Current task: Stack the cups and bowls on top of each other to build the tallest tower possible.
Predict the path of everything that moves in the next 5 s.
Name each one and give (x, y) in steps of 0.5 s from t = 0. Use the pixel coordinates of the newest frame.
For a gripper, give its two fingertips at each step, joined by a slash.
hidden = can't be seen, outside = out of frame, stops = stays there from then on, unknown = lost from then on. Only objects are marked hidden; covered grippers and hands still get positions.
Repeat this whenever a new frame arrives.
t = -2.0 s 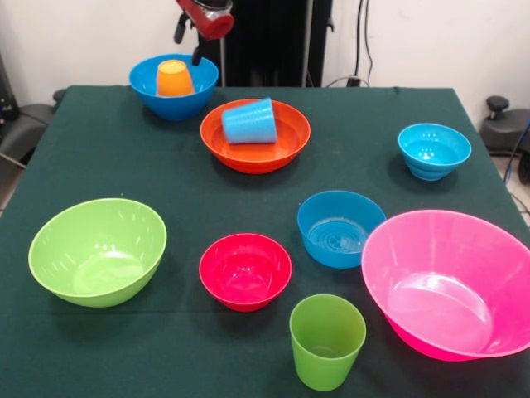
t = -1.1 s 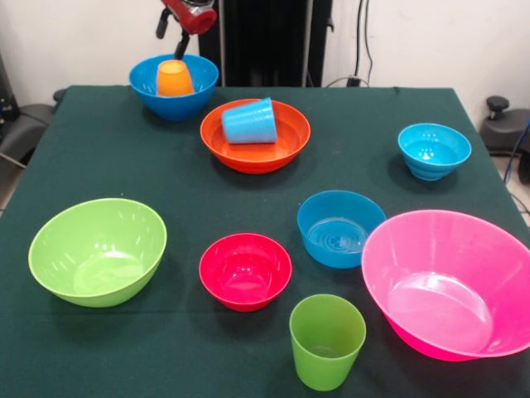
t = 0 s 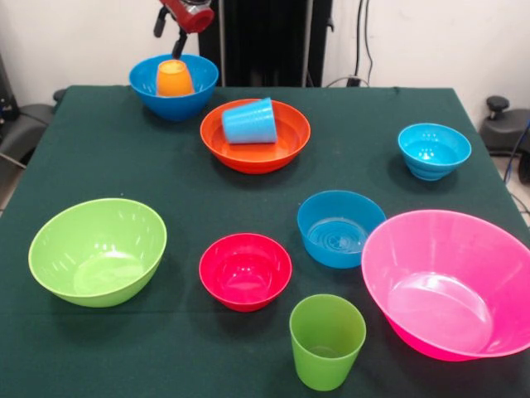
large blue bowl: (174, 86) (174, 86) (174, 86) (174, 86) (174, 86) (164, 86) (154, 92) (153, 93) (148, 97) (139, 104) (134, 107)
orange cup: (175, 81) (175, 81) (175, 81) (175, 81) (175, 81) (164, 80) (153, 88) (155, 89) (149, 93) (140, 100) (135, 102)
gripper: (172, 57)/(159, 41) (175, 58)/(162, 42) (180, 62)/(166, 46) (182, 64)/(168, 49) (180, 70)/(166, 55) (169, 83)/(154, 68) (166, 90)/(151, 76) (169, 92)/(153, 77) (165, 99)/(150, 84) (159, 110)/(143, 95) (160, 119)/(144, 105)

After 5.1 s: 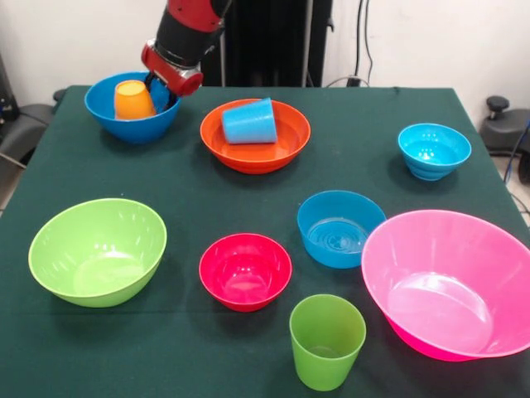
large blue bowl: (133, 107) (137, 118) (154, 136) (165, 146) (167, 149) (173, 155) (182, 162) (184, 162) (181, 154) (162, 117) (161, 110)
orange cup: (134, 103) (137, 114) (154, 133) (165, 144) (167, 147) (173, 153) (182, 161) (184, 161) (181, 153) (161, 112) (161, 105)
shallow orange bowl: (255, 136) (255, 136) (258, 136) (269, 138) (271, 138) (274, 137) (277, 136) stops
light blue cup: (250, 123) (250, 123) (253, 123) (261, 124) (262, 124) (265, 124) (267, 123) stops
gripper: (160, 120)/(145, 106) (165, 137)/(151, 123) (183, 156)/(169, 142) (193, 167)/(181, 154) (194, 169)/(182, 155) (202, 176)/(191, 162) (211, 182)/(203, 166) (216, 188)/(210, 173) (207, 174)/(199, 159) (187, 131)/(176, 116) (186, 123)/(175, 109)

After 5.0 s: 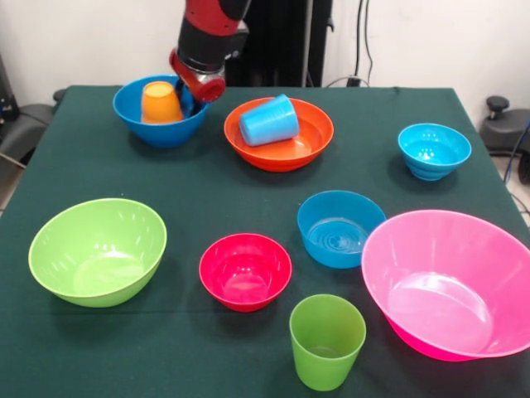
large blue bowl: (161, 110) (169, 109) (168, 111) (172, 117) (182, 124) (191, 127) (193, 131) (195, 136) stops
orange cup: (161, 105) (166, 105) (166, 107) (171, 113) (182, 120) (190, 124) (192, 128) (194, 133) stops
shallow orange bowl: (279, 134) (279, 134) (279, 134) (279, 134) (285, 135) (293, 137) (296, 138) stops
light blue cup: (270, 121) (270, 121) (270, 121) (270, 121) (275, 122) (281, 124) (283, 125) stops
gripper: (186, 123)/(174, 108) (189, 131)/(178, 116) (188, 133)/(178, 118) (193, 140)/(183, 125) (212, 140)/(204, 124) (221, 140)/(213, 124) (221, 146)/(214, 130) (224, 150)/(216, 133) (241, 124)/(233, 106) (266, 84)/(257, 66) (271, 66)/(262, 48)

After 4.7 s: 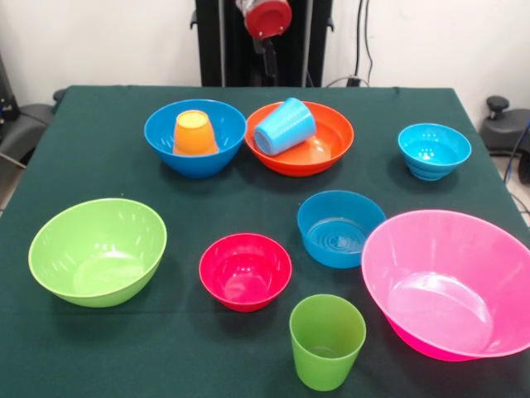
gripper: (269, 73)/(260, 56) (273, 58)/(264, 41) (257, 42)/(248, 26) (234, 35)/(226, 18) (226, 34)/(218, 17) (253, 36)/(244, 20) (302, 40)/(291, 23) (323, 41)/(311, 25) (347, 74)/(334, 57) (360, 109)/(348, 90) (346, 110)/(336, 91)

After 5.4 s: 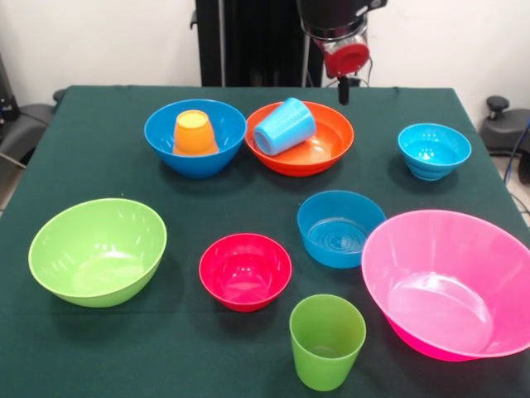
gripper: (341, 101)/(331, 82) (330, 98)/(322, 79) (329, 103)/(322, 84) (347, 113)/(340, 95) (375, 99)/(367, 81) (381, 60)/(373, 44) (350, 47)/(344, 31) (297, 64)/(294, 46) (287, 84)/(285, 65) (290, 91)/(286, 72) (298, 81)/(294, 62)

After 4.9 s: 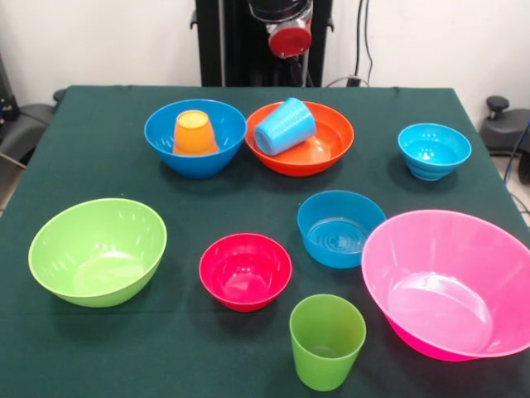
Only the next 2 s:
gripper: (296, 83)/(292, 65) (313, 78)/(307, 60) (353, 100)/(345, 81) (379, 136)/(371, 116) (371, 137)/(365, 117)

